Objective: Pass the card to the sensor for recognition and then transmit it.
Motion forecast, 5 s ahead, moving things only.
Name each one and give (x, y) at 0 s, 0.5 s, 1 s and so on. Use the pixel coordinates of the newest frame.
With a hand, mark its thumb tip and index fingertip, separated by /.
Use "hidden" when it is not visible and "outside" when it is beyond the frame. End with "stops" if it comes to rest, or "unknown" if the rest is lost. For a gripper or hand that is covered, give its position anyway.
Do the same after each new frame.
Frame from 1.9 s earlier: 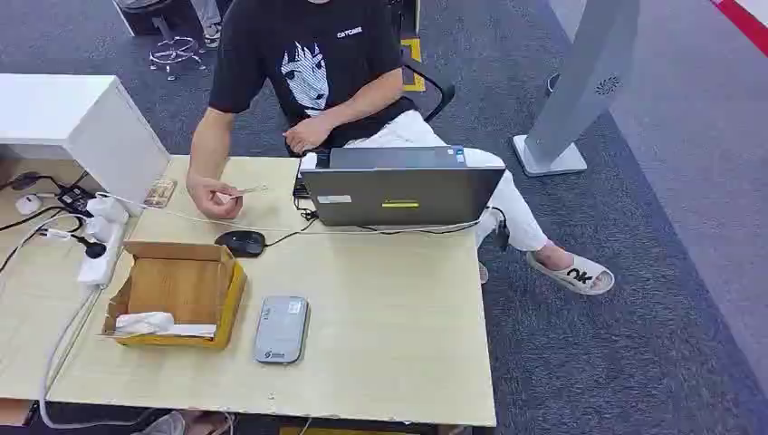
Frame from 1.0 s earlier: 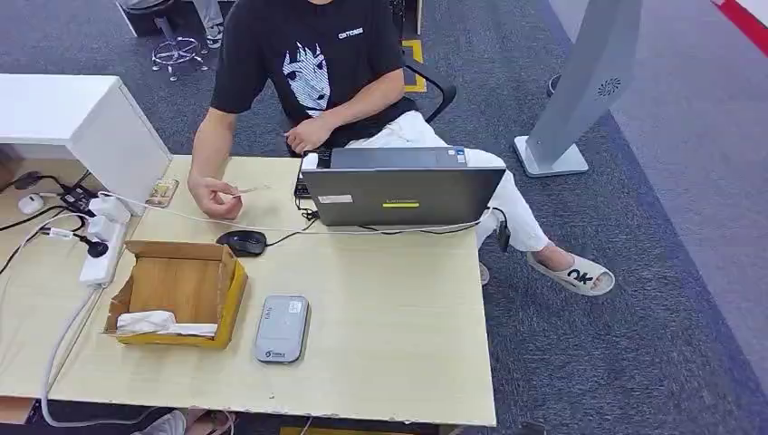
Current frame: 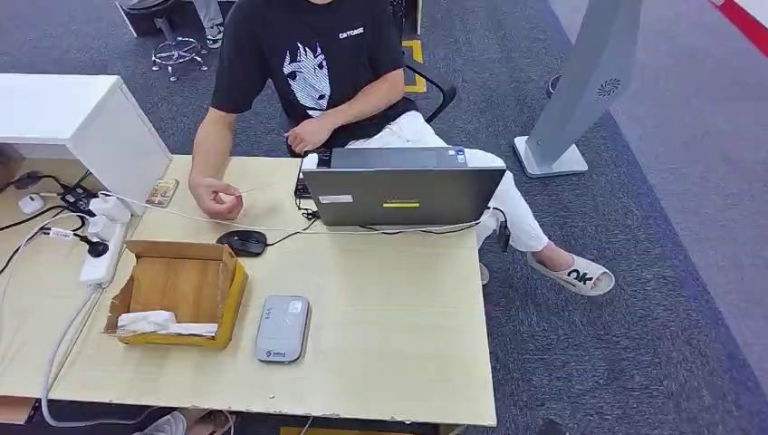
beige printed card: (245, 191) (248, 191) (147, 169) (89, 156) (115, 164) (172, 185) (211, 211) (251, 237) (267, 266) (274, 289) (272, 291)
left robot hand: outside outside outside outside (114, 176)/(87, 175) (173, 193)/(162, 174) (209, 218)/(199, 199) (246, 242)/(236, 223) (261, 268)/(255, 250) (268, 290)/(266, 272) (267, 291)/(266, 272)
human hand on the left: (238, 192)/(242, 199) (240, 191)/(244, 198) (148, 161)/(142, 152) (100, 146)/(90, 125) (134, 155)/(126, 136) (190, 168)/(185, 161) (183, 196)/(173, 192) (176, 223)/(161, 222) (177, 231)/(159, 233) stops

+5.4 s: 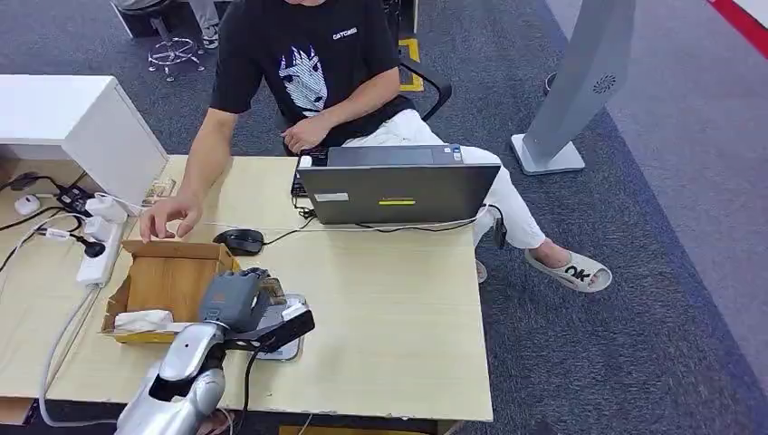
beige printed card: (270, 292) (238, 255) (194, 219) (117, 199) (124, 213) (182, 208) (223, 203) (232, 204) (221, 194) (230, 193) (238, 196)
left robot hand: (265, 292)/(265, 273) (233, 257)/(228, 241) (187, 223)/(180, 210) (110, 205)/(100, 186) (120, 215)/(79, 166) (138, 235)/(76, 172) (147, 273)/(88, 210) (189, 345)/(147, 274) (202, 379)/(178, 296) (177, 372)/(159, 287) (172, 348)/(150, 270)
human hand on the left: (179, 234)/(161, 236) (183, 222)/(159, 227) (170, 208)/(152, 224) (100, 194)/(121, 238) (89, 200)/(114, 229) (144, 195)/(169, 222) (199, 191)/(230, 221) (212, 197)/(235, 223) (208, 189)/(225, 213) (227, 183)/(248, 210) (244, 181)/(257, 216)

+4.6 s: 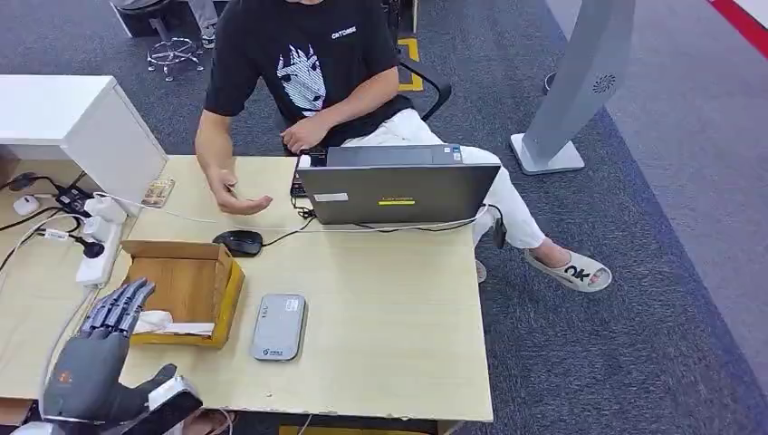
beige printed card: (233, 193) (239, 197) (251, 195) (264, 194) stops
brown printed card: (178, 327) (178, 327) (175, 329) (173, 331) (175, 327) (177, 321) (169, 296) (144, 271) (111, 230) (99, 210) (145, 186)
left robot hand: (172, 368)/(154, 284) (172, 342)/(149, 267) (170, 342)/(159, 283) (169, 342)/(168, 298) (170, 336)/(170, 302) (171, 327)/(169, 303) (161, 299)/(160, 284) (135, 275)/(134, 260) (102, 236)/(101, 221) (101, 208)/(71, 168) (119, 212)/(62, 147)
human hand on the left: (233, 183)/(254, 210) (247, 180)/(258, 217) (214, 208)/(211, 231) (182, 236)/(163, 245) (174, 241)/(153, 247) (173, 240)/(152, 246) (175, 236)/(155, 244) (177, 232)/(156, 239) (127, 211)/(127, 242) (71, 201)/(96, 241) (115, 179)/(131, 210)

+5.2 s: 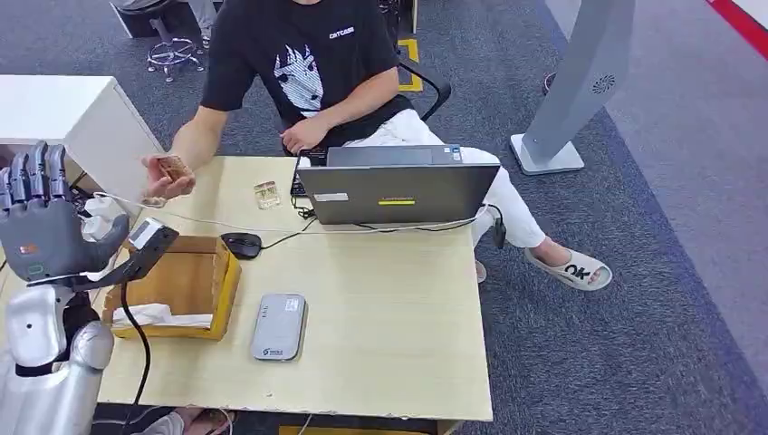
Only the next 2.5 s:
brown printed card: (173, 167) (239, 184) (253, 197) (248, 206) (252, 198) (252, 192)
left robot hand: (122, 216)/(61, 145) (83, 260)/(12, 240) (22, 335)/(0, 324) outside outside outside
human hand on the left: (148, 161)/(154, 192) (232, 182)/(248, 196) (249, 195)/(264, 209) (247, 203)/(259, 219) (247, 196)/(260, 211) (242, 192)/(254, 205)

